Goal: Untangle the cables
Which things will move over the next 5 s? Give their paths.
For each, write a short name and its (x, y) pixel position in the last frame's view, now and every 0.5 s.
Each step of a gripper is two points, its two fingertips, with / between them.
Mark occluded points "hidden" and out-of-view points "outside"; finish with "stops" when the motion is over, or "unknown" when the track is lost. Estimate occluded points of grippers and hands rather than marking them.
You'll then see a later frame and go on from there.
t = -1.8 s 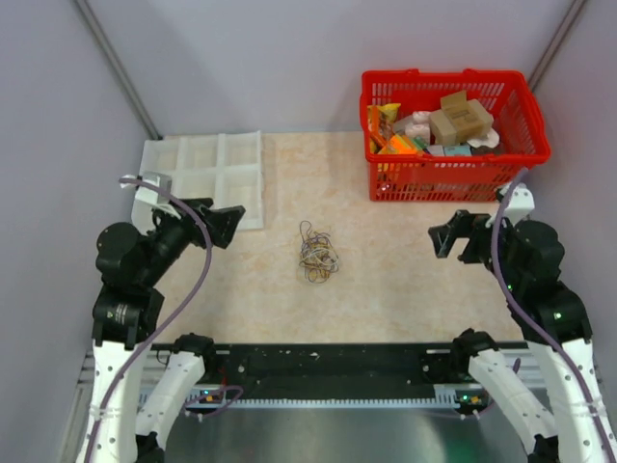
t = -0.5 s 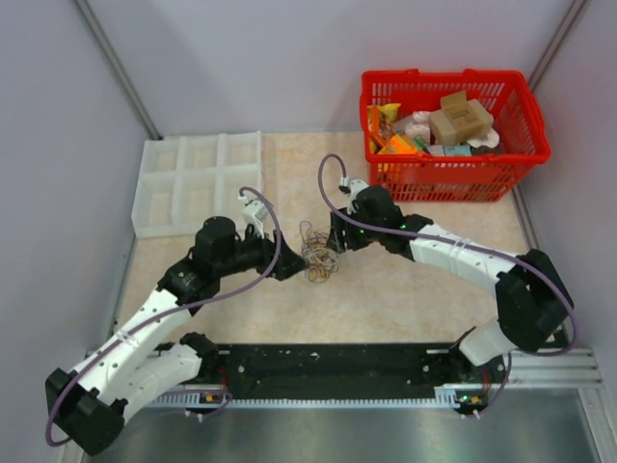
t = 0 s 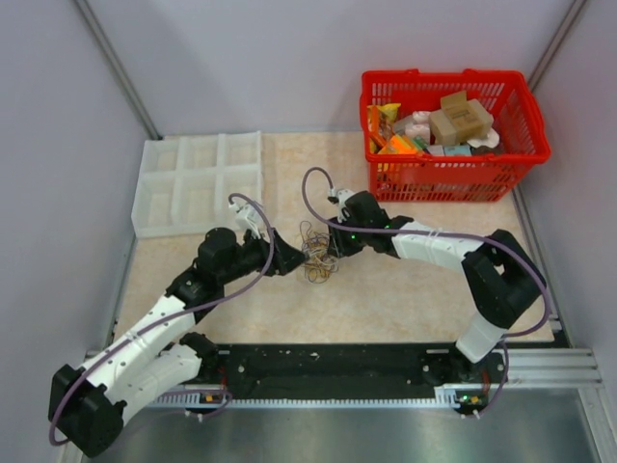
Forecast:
yellow cable: (317, 250) (317, 250) (317, 250) (318, 250) (327, 247) (335, 229) (354, 191) (364, 173) (343, 198) stops
purple cable: (316, 251) (316, 251) (316, 251) (316, 251) (326, 252) (334, 252) (356, 254) (375, 266) (364, 284) stops
white cable: (321, 258) (321, 258) (321, 258) (322, 259) (328, 261) (332, 262) (356, 268) (383, 283) (380, 296) stops
yellow cable: (317, 264) (317, 264) (317, 264) (317, 265) (324, 266) (329, 268) (353, 278) (382, 294) (382, 305) stops
robot's left gripper: (294, 255)/(309, 256) (294, 255)/(308, 254) (290, 258)/(306, 256) (293, 260)/(309, 258) (292, 258)/(309, 256) (306, 260)/(325, 257) (307, 259)/(321, 257) (307, 225)/(321, 233) (320, 208)/(335, 220) (341, 203)/(348, 208) (343, 198)/(357, 208)
robot's right gripper: (328, 252)/(334, 249) (325, 247)/(331, 243) (321, 243)/(325, 240) (322, 247)/(326, 243) (330, 230)/(330, 230) (331, 197)/(331, 197) (376, 109)/(376, 109) (354, 92)/(354, 92) (329, 156)/(329, 156) (332, 155)/(332, 155) (326, 160)/(326, 160)

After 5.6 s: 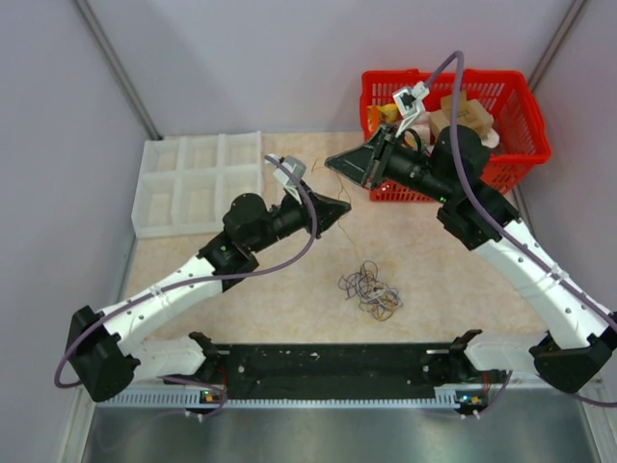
yellow cable: (341, 205) (310, 226) (309, 191) (309, 183) (286, 212) (279, 256) (278, 283) (277, 288) stops
purple cable: (364, 284) (347, 276) (348, 282) stops
white cable: (380, 296) (359, 290) stops
yellow cable: (382, 305) (362, 297) stops
robot's left gripper: (350, 205)/(350, 205) (322, 184)/(322, 184) (320, 156)/(320, 156) (317, 136)/(317, 136) (297, 167)/(297, 167) (289, 232)/(289, 232) (275, 268)/(282, 268) (267, 286)/(293, 289) (276, 281)/(300, 287) (234, 255)/(267, 245) (267, 278)/(299, 274)
robot's right gripper: (325, 161)/(326, 161) (353, 248)/(376, 241) (341, 264)/(359, 259) (340, 261)/(354, 256) (341, 246)/(357, 237) (342, 250)/(357, 241) (340, 253)/(355, 244) stops

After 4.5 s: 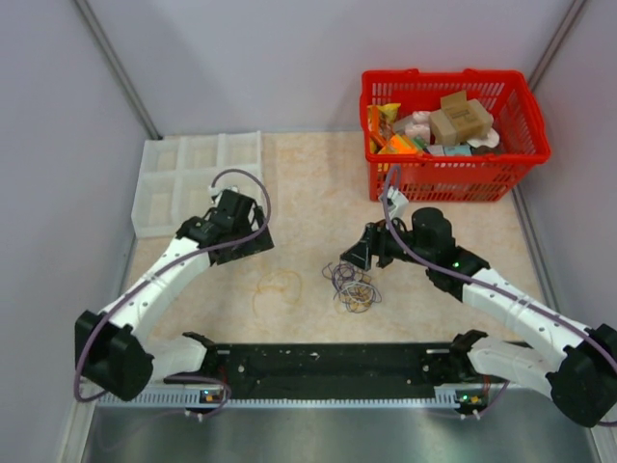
yellow cable: (277, 288) (277, 288) (277, 288) (276, 282) (262, 218) (247, 167) (244, 181) (240, 194) (239, 198) stops
robot's left gripper: (236, 256)/(268, 246) (268, 279)/(300, 274) (272, 275)/(292, 272) (278, 267)/(278, 267) (244, 182)/(244, 182) (209, 120)/(209, 120) (233, 169)/(233, 169) (244, 169)/(244, 169) (236, 188)/(236, 188) (246, 192)/(250, 191) (231, 179)/(258, 171)

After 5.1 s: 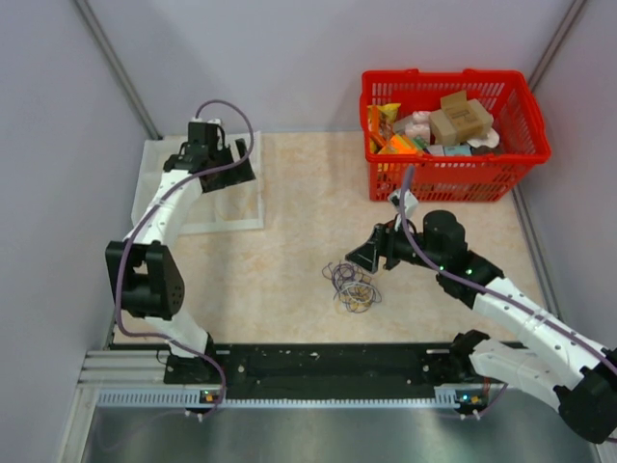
robot's left gripper: (223, 186)/(252, 177) (203, 194)/(213, 189) (212, 193)/(224, 189) (226, 194)/(229, 193) (239, 181)/(239, 181) (225, 184)/(241, 182) (240, 167)/(254, 164) (254, 177)/(264, 176) (255, 182)/(262, 182) (258, 186)/(263, 186) (256, 185)/(256, 185)

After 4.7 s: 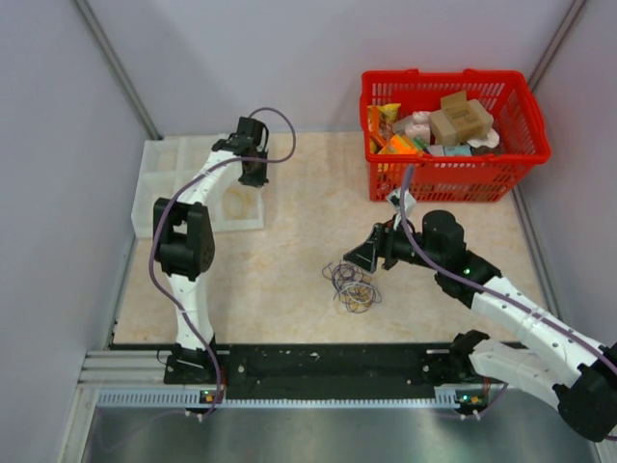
robot's left gripper: (259, 186)/(260, 186) (244, 188)/(244, 188) (240, 196)/(241, 196) (238, 204)/(248, 202) (225, 189)/(240, 185) (229, 219)/(238, 214) (236, 217)/(243, 212) (237, 217)/(244, 212) (240, 215)/(246, 210) (236, 213)/(246, 205) (230, 170)/(245, 162)
robot's right gripper: (344, 256)/(358, 248) (344, 256)/(358, 248) (344, 256)/(358, 248) (345, 257)/(358, 249) (344, 258)/(357, 250) (343, 256)/(357, 249) (343, 256)/(357, 249) (343, 257)/(356, 249) (343, 257)/(357, 249) (344, 257)/(358, 250) (346, 264)/(363, 259)

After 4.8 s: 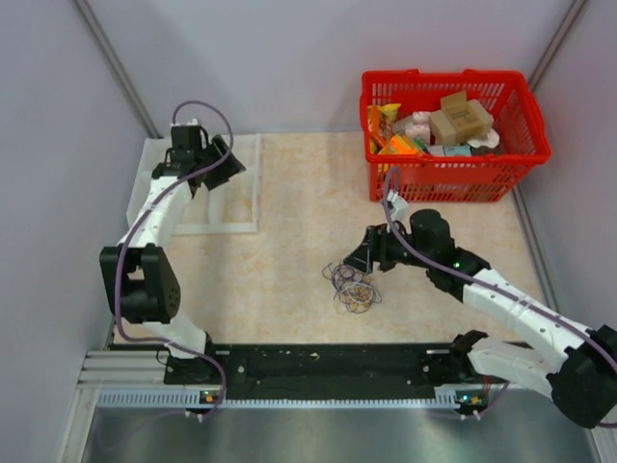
purple cable: (349, 282) (349, 282) (349, 282) (349, 282) (349, 282) (349, 282) (349, 282) (349, 282) (350, 281) (351, 281) (349, 267)
robot's left gripper: (229, 178)/(243, 168) (272, 203)/(287, 202) (301, 252)/(314, 254) (329, 274)/(338, 272) (326, 273)/(336, 271) (337, 267)/(337, 267) (328, 247)/(349, 247) (329, 271)/(340, 269) (336, 269)/(343, 267) (338, 261)/(338, 261) (345, 225)/(345, 225)
robot's right gripper: (344, 260)/(359, 254) (350, 264)/(367, 260) (356, 275)/(366, 272) (355, 279)/(365, 277) (346, 274)/(356, 273) (347, 277)/(357, 275) (347, 265)/(356, 264) (351, 262)/(361, 259) (351, 267)/(361, 265) (347, 267)/(356, 265) (353, 258)/(363, 256)

